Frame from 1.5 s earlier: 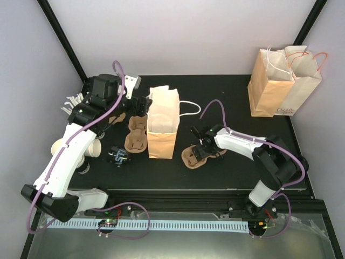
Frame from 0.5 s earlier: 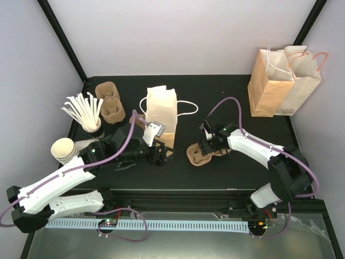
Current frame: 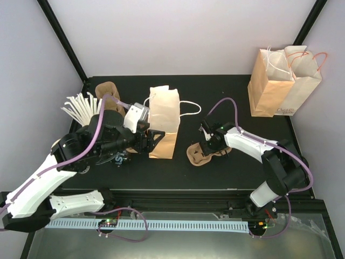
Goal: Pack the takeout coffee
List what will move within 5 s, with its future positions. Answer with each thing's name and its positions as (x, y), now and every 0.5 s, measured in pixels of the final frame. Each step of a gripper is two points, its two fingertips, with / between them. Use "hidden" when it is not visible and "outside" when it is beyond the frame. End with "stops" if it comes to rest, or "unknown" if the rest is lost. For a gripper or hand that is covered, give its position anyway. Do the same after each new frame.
brown paper bag with white handles: (163, 122) (163, 122) (163, 122) (163, 122) (162, 122) (164, 122) (168, 122) (173, 122) (179, 130) (181, 134) (182, 133)
brown pulp cup carrier: (208, 152) (209, 138) (211, 123) (212, 108) (190, 100) (176, 103) (181, 114) (186, 125) (184, 128) (184, 131) (181, 137)
left gripper: (165, 133)/(154, 148) (153, 123)/(145, 139) (141, 113)/(135, 131) (133, 105)/(129, 123) (145, 110)/(140, 122) (151, 117)/(148, 125) (155, 114)/(152, 120) (160, 111)/(157, 115) (166, 114)/(162, 119) (170, 118)/(167, 121) (170, 115)/(167, 118)
right gripper: (201, 144)/(205, 155) (205, 132)/(209, 141) (209, 120)/(213, 127) (211, 106)/(215, 112) (190, 99)/(193, 104) (177, 101)/(180, 105) (181, 110)/(185, 114) (186, 120)/(189, 123) (185, 122)/(188, 126) (185, 125)/(189, 130) (183, 134)/(188, 140)

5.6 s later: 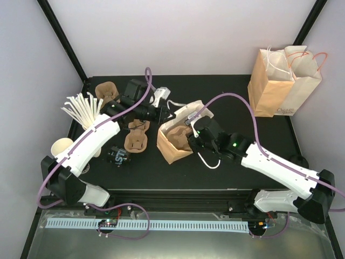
brown pulp cup carrier: (182, 137) (182, 138) (180, 139) (181, 139) (180, 140) (180, 140) hidden hidden (179, 144) stops
right gripper: (187, 137)/(190, 144) (180, 140)/(185, 148) (176, 139)/(182, 146) (175, 141)/(182, 148) (176, 142)/(183, 149) (174, 144)/(182, 152) (174, 145)/(182, 153) (175, 146)/(182, 153) (175, 146)/(182, 154) (173, 146)/(180, 153) (172, 147)/(179, 154)

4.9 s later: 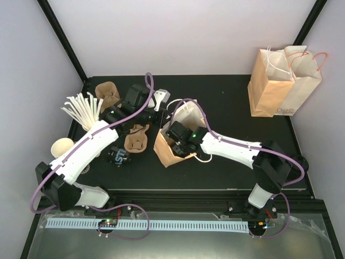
brown paper bag with white handles: (178, 134) (177, 133) (176, 133) (175, 132) (176, 133) (181, 137) (185, 143) (183, 138) (177, 130) (186, 140) (191, 137)
brown pulp cup carrier: (178, 144) hidden hidden hidden hidden hidden hidden hidden (172, 131) hidden hidden
left gripper: (172, 114)/(170, 118) (169, 113)/(167, 117) (166, 111)/(164, 114) (165, 110)/(163, 113) (167, 110)/(165, 114) (169, 114)/(167, 117) (170, 116)/(168, 119) (169, 115)/(167, 119) (168, 120)/(166, 123) (174, 136)/(172, 140) (177, 127)/(175, 130)
right gripper: (172, 148)/(180, 154) (170, 145)/(176, 152) (168, 142)/(174, 150) (168, 141)/(174, 148) (170, 141)/(176, 149) (172, 141)/(181, 148) (173, 128)/(180, 142) (181, 118)/(187, 135) (191, 124)/(197, 141) (204, 153)/(206, 166) (207, 150)/(209, 163)

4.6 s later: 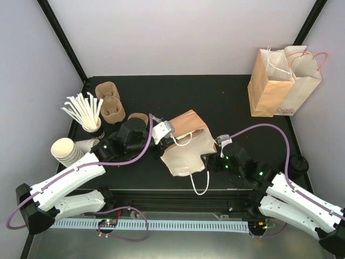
brown paper bag with white handles: (188, 143) (192, 135) (197, 126) (199, 120) (200, 115) (186, 116) (179, 115) (175, 106) (173, 106) (173, 108) (170, 107)
brown pulp cup carrier: hidden hidden (202, 133) (206, 126) (209, 121) (189, 126) (178, 123) (173, 115) (172, 114) (171, 115) (169, 114)
left gripper: (176, 140)/(174, 143) (177, 122)/(175, 125) (179, 104)/(177, 108) (178, 94)/(177, 97) (177, 88)/(176, 92) (175, 87)/(173, 90) (173, 89)/(171, 92) (169, 80)/(167, 84) (165, 84)/(161, 91) (160, 94)/(155, 104) (148, 105)/(143, 119)
right gripper: (205, 156)/(206, 169) (208, 147)/(210, 161) (212, 139)/(215, 152) (221, 133)/(224, 149) (228, 129)/(231, 149) (207, 116)/(211, 138) (207, 94)/(207, 119) (225, 98)/(223, 123) (222, 113)/(221, 135) (211, 129)/(212, 148) (199, 136)/(201, 153)

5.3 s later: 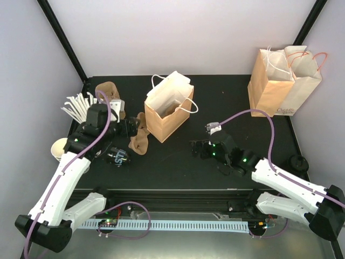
black lidded coffee cup: (118, 158) (118, 158) (120, 156) (122, 156) (123, 157) (120, 157) (118, 154) (136, 160) (150, 167) hidden (211, 144)
left gripper: (140, 121)/(136, 134) (118, 132)/(122, 148) (118, 137)/(119, 154) (119, 142)/(116, 159) (119, 147)/(116, 161) (118, 146)/(112, 161) (116, 144)/(112, 159) (138, 152)/(132, 166) (170, 156)/(163, 168) (206, 144)/(201, 157) (217, 139)/(214, 152)
right gripper: (191, 141)/(194, 156) (191, 145)/(194, 159) (191, 145)/(196, 161) (191, 146)/(196, 162) (188, 147)/(194, 163) (188, 145)/(194, 161) (190, 144)/(194, 159) (197, 138)/(197, 153) (209, 135)/(208, 150) (213, 135)/(212, 150) (216, 135)/(215, 150)

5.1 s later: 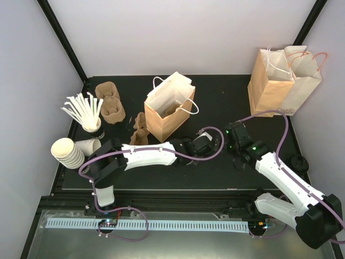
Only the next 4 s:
brown paper bag with white handles: (169, 107) (169, 107) (169, 107) (169, 107) (172, 105) (177, 101) (182, 97) (179, 94) (176, 93)
brown pulp cup carrier: (169, 114) (169, 114) (169, 114) (169, 114) (171, 112) (176, 108) (180, 104) hidden hidden
black lidded coffee cup: (211, 144) (195, 147) (186, 148) stops
left gripper: (218, 138)/(216, 151) (203, 141)/(200, 156) (186, 144)/(179, 161) (161, 145)/(157, 163) (152, 141)/(151, 157) (159, 133)/(157, 148) (165, 125)/(164, 139) (152, 124)/(152, 137) (136, 124)/(137, 137)
right gripper: (217, 135)/(216, 149) (221, 131)/(218, 146) (221, 130)/(216, 145) (218, 130)/(214, 145) (218, 129)/(214, 144) (219, 128)/(215, 143) (220, 126)/(216, 141) (220, 124)/(216, 140) (222, 123)/(218, 139)

